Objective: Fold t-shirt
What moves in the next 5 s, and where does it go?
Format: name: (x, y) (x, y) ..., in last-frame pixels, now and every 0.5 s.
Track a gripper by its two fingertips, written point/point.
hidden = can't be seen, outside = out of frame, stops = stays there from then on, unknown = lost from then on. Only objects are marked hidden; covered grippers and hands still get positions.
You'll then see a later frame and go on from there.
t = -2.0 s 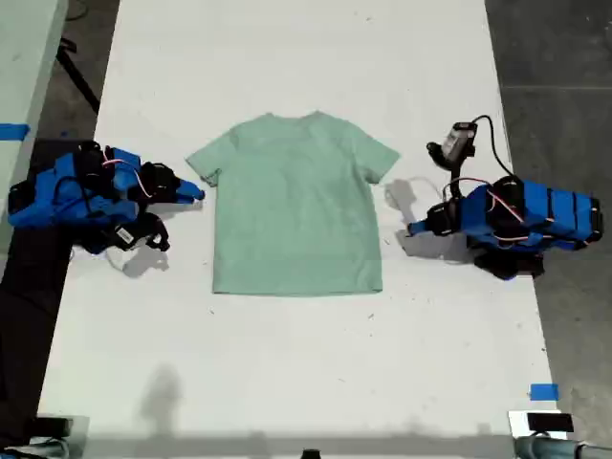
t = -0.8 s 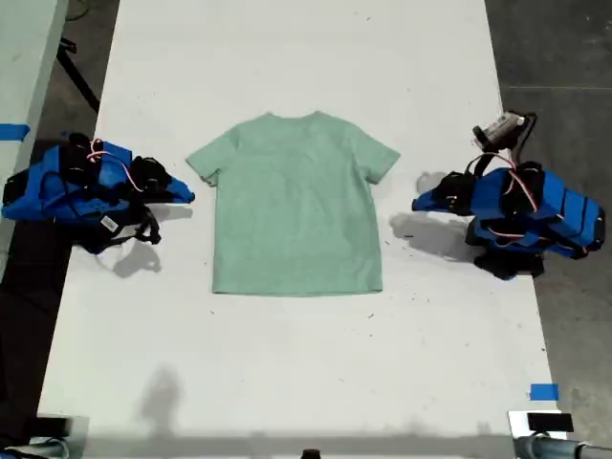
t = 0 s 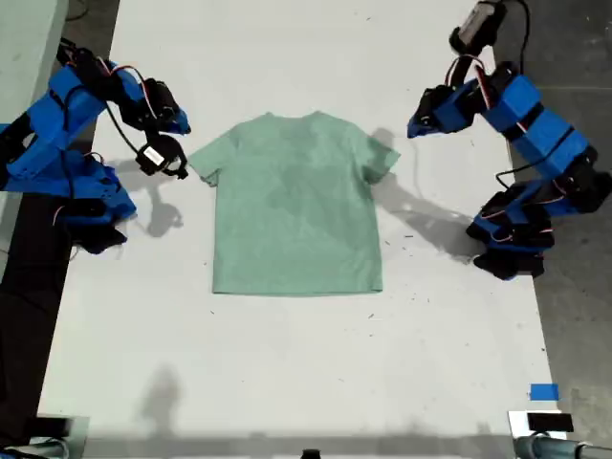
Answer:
green t-shirt: (295, 203) (295, 203) (295, 203) (295, 203) (308, 199) (305, 199) (299, 201) (299, 201) (299, 201) (299, 201) (295, 199)
robot's left gripper: (186, 132)/(186, 132) (182, 119)/(204, 115) (182, 120)/(206, 116) (182, 121)/(206, 117) (183, 122)/(207, 119) (183, 123)/(207, 120) (185, 124)/(209, 121) (188, 127)/(211, 124) (193, 140)/(216, 138) (203, 151)/(225, 150) (211, 148)/(214, 148)
robot's right gripper: (413, 133)/(413, 133) (416, 122)/(394, 120) (414, 136)/(389, 137) (406, 156)/(387, 158) (406, 149)/(405, 149) (382, 130)/(381, 130) (325, 148)/(324, 148) (314, 141)/(297, 139) (381, 110)/(368, 108) (394, 134)/(383, 133) (405, 137)/(395, 136)

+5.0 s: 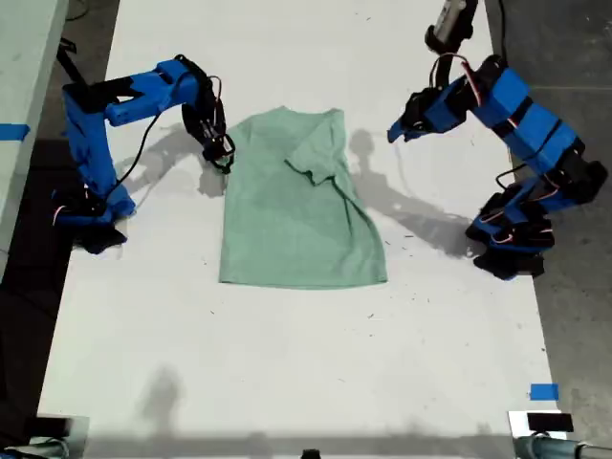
robot's left gripper: (211, 148)/(214, 148) (207, 122)/(208, 122) (247, 125)/(248, 125) (276, 113)/(277, 113) (278, 112)/(296, 111) (256, 116)/(276, 118) (212, 204)/(229, 211) (201, 236)/(218, 243) stops
robot's right gripper: (405, 137)/(395, 136) (404, 141)/(397, 140) (407, 143)/(400, 142) (415, 149)/(408, 148) (419, 151)/(413, 150) (417, 162)/(410, 161) (403, 213)/(383, 214) (386, 241)/(366, 244) (376, 254)/(370, 255) (355, 242)/(354, 242) (328, 259)/(327, 259)

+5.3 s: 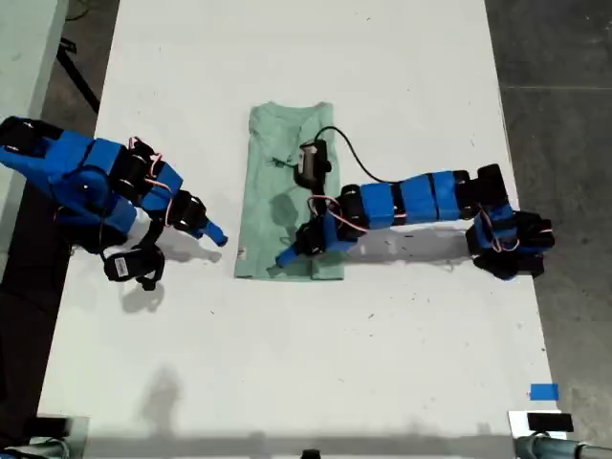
robot's left gripper: (204, 238)/(220, 244) (224, 251)/(240, 258) (238, 265)/(254, 272) (235, 261)/(237, 262) (248, 259)/(249, 259) (261, 262)/(282, 273) (222, 232)/(246, 243) (207, 238)/(216, 242) (237, 257)/(260, 267) (242, 262)/(264, 272) (254, 259)/(265, 263)
robot's right gripper: (310, 254)/(286, 259) (346, 228)/(325, 232) (353, 231)/(335, 235) (356, 231)/(339, 234) (358, 231)/(342, 234) (361, 232)/(346, 234) (364, 230)/(349, 232) (374, 244)/(364, 246) (353, 264)/(330, 269) (338, 269)/(316, 274) (329, 272)/(319, 274)

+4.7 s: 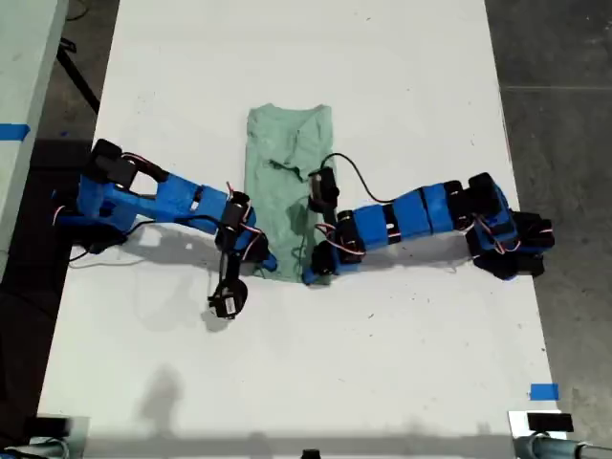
green t-shirt: (291, 193) (290, 189) (284, 204) (281, 206) (282, 187) (280, 179) stops
robot's left gripper: (247, 261)/(269, 270) (254, 259)/(256, 260) (249, 280)/(251, 281) (243, 290)/(245, 291) (254, 201)/(256, 202) (251, 162)/(260, 163) (221, 109)/(244, 105) (186, 148)/(187, 148) (193, 199)/(193, 199) stops
robot's right gripper: (336, 271)/(314, 277) (330, 271)/(328, 271) (335, 278)/(333, 279) (331, 280)/(329, 281) (323, 197)/(321, 197) (327, 163)/(319, 163) (366, 123)/(346, 121) (419, 154)/(418, 153) (409, 208)/(409, 208) (309, 218)/(309, 218) (294, 200)/(293, 200)

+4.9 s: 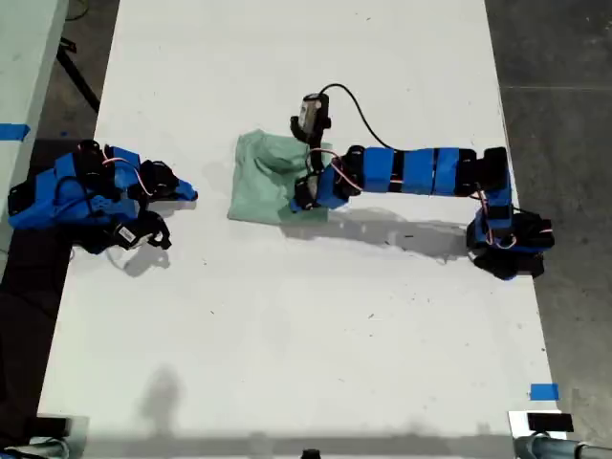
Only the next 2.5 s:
robot's right gripper: (294, 207)/(294, 207) (305, 151)/(304, 151) (335, 100)/(334, 100) (401, 201)/(401, 201) (414, 233)/(414, 233) (414, 229)/(414, 229)

